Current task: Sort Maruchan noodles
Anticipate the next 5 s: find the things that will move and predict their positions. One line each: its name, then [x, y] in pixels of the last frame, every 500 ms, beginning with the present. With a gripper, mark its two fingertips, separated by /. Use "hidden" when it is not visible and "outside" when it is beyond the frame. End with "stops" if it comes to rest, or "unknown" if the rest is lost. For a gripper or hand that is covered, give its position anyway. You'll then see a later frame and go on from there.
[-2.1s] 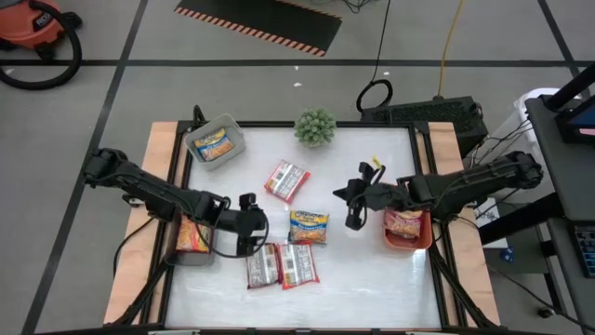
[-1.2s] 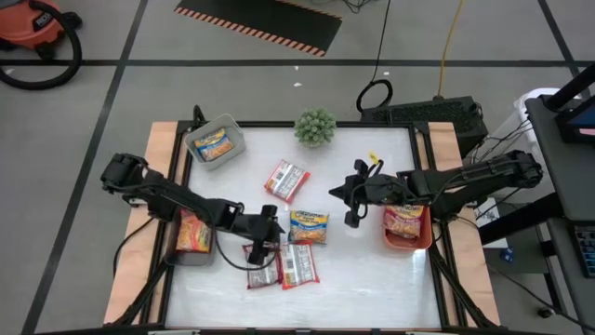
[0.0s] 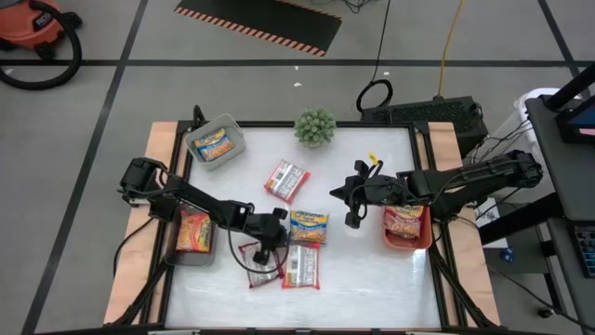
bright red ramen packet: [301, 265] [302, 259] [292, 234] [288, 228] [284, 223] [282, 218] [282, 214] [284, 208] [286, 204] [285, 206] [284, 208]
robot's left gripper: [287, 243]/[286, 246] [290, 238]/[289, 238] [284, 216]/[284, 216] [281, 209]/[281, 209] [282, 206]/[282, 206] [280, 206]/[280, 206] [280, 202]/[280, 210] [274, 198]/[274, 212] [273, 199]/[275, 216] [276, 191]/[280, 213] [280, 196]/[282, 218]
robot's right gripper: [330, 193]/[330, 193] [329, 194]/[329, 194] [319, 206]/[319, 205] [300, 220]/[300, 208] [288, 224]/[289, 210] [285, 216]/[286, 207] [286, 214]/[287, 209] [291, 210]/[292, 204] [291, 208]/[292, 201] [290, 208]/[290, 201] [287, 213]/[287, 206]

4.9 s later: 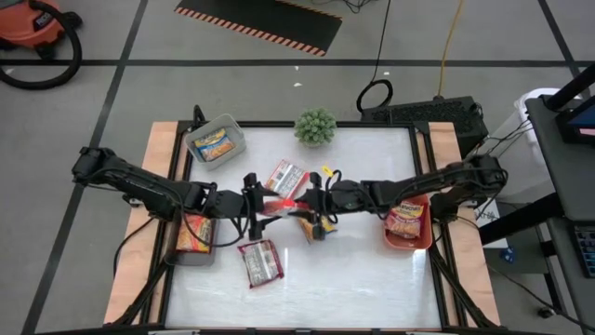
bright red ramen packet: [284, 208] [284, 208] [284, 208] [258, 221] [228, 222] [209, 220] [199, 221] [195, 227] [191, 234] [189, 240] [187, 244]
robot's left gripper: [279, 195]/[281, 217] [285, 203]/[286, 217] [284, 206]/[284, 216] [257, 219]/[256, 229] [224, 221]/[223, 231] [202, 216]/[202, 226] [193, 214]/[194, 224] [193, 216]/[193, 226] [191, 220]/[191, 230] [189, 228]/[190, 243] [188, 237]/[189, 253]
robot's right gripper: [287, 212]/[287, 205] [287, 212]/[287, 205] [287, 212]/[288, 204] [303, 211]/[303, 200] [312, 206]/[313, 195] stops

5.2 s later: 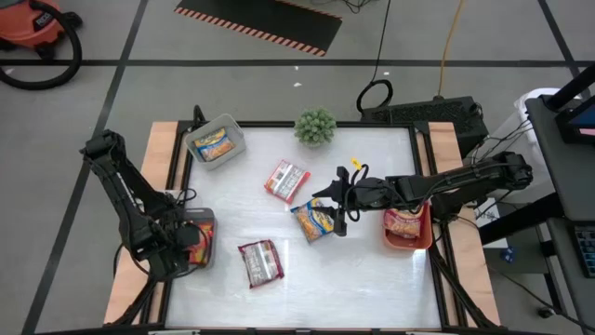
robot's left gripper: [189, 234]/[190, 250] [184, 237]/[185, 258] [193, 246]/[192, 267] [193, 254]/[192, 263] [192, 253]/[191, 258] [199, 228]/[199, 233] [211, 204]/[211, 209] [235, 203]/[235, 209] [239, 204]/[239, 209] [239, 204]/[239, 210] [244, 207]/[244, 212]
robot's right gripper: [311, 207]/[312, 196] [311, 207]/[312, 196] [311, 207]/[312, 196] [311, 207]/[312, 196] [311, 207]/[312, 197] [312, 208]/[313, 197] [325, 224]/[327, 214] [336, 235]/[338, 226] [332, 233]/[335, 222] [328, 228]/[329, 226] [322, 214]/[322, 214]

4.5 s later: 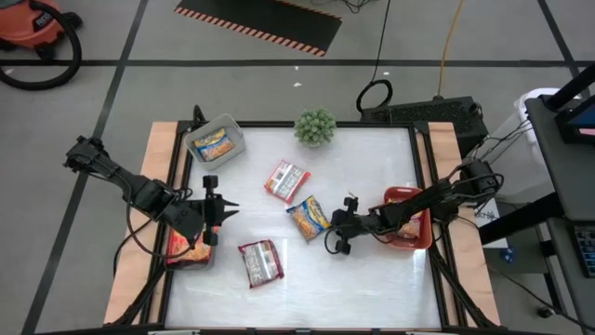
blue ramen packet: [310, 219] [312, 211] [314, 203] [308, 205] [300, 209] [293, 213] [287, 219] [287, 223] [288, 223] [287, 219] [279, 211]
robot's left gripper: [239, 204]/[239, 210] [244, 207]/[244, 212] [247, 207]/[247, 213] [256, 198]/[257, 211] [274, 202]/[275, 216] [281, 204]/[281, 218] [278, 205]/[278, 219] [279, 206]/[278, 224] [284, 217]/[280, 234] [284, 215]/[283, 223] [276, 208]/[276, 217]
robot's right gripper: [328, 228]/[329, 226] [322, 214]/[322, 214] [320, 198]/[320, 198] [319, 180]/[319, 180] [318, 191]/[318, 191] [295, 203]/[295, 203] [284, 210]/[284, 210] [284, 214]/[284, 214] [284, 213]/[284, 213] [285, 213]/[285, 213] [289, 198]/[290, 194]

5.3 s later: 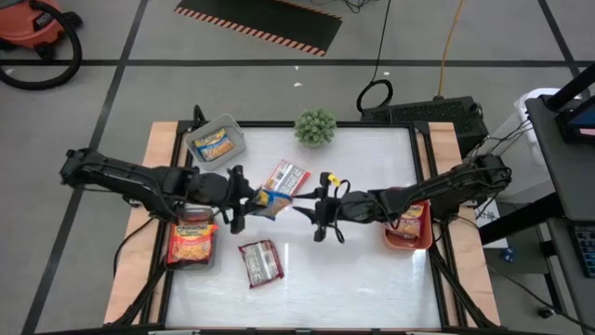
blue ramen packet: [270, 203] [260, 190] [263, 191] [269, 191] [268, 189] [268, 195] [265, 211] [270, 215] [269, 213] [265, 208] [263, 207]
robot's left gripper: [265, 198]/[265, 206] [259, 185]/[260, 193] [262, 186]/[260, 192] [268, 186]/[267, 192] [267, 185]/[267, 189] [267, 190]/[267, 193] [264, 207]/[263, 210] [271, 210]/[270, 213] [274, 206]/[271, 213] [267, 197]/[262, 210] [259, 189]/[253, 205]
robot's right gripper: [292, 207]/[293, 198] [291, 201]/[294, 191] [289, 195]/[291, 187] [291, 199]/[293, 185] [297, 217]/[296, 207] [290, 220]/[289, 213] [279, 214]/[276, 213] [277, 215]/[275, 215] [277, 214]/[275, 215] [276, 212]/[274, 211] [275, 210]/[274, 207]

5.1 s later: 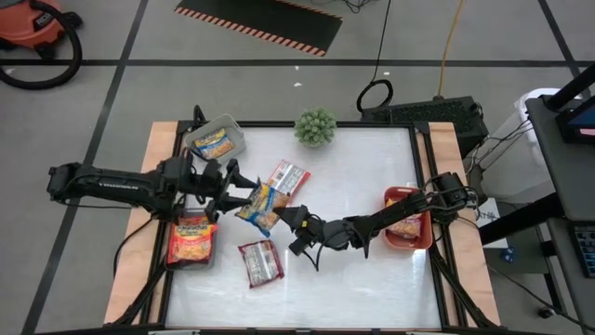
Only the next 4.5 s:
blue ramen packet: [263, 207] [270, 219] [270, 220] [270, 220] [270, 220] [270, 220] [270, 219] [265, 213] stops
robot's right gripper: [275, 210]/[274, 208] [274, 206]/[274, 204] [273, 205]/[273, 201] [274, 224]/[273, 220] [278, 229]/[277, 219] [278, 228]/[277, 216] [280, 234]/[277, 225] [277, 218]/[276, 215] [278, 220]/[278, 218] [284, 222]/[285, 212]

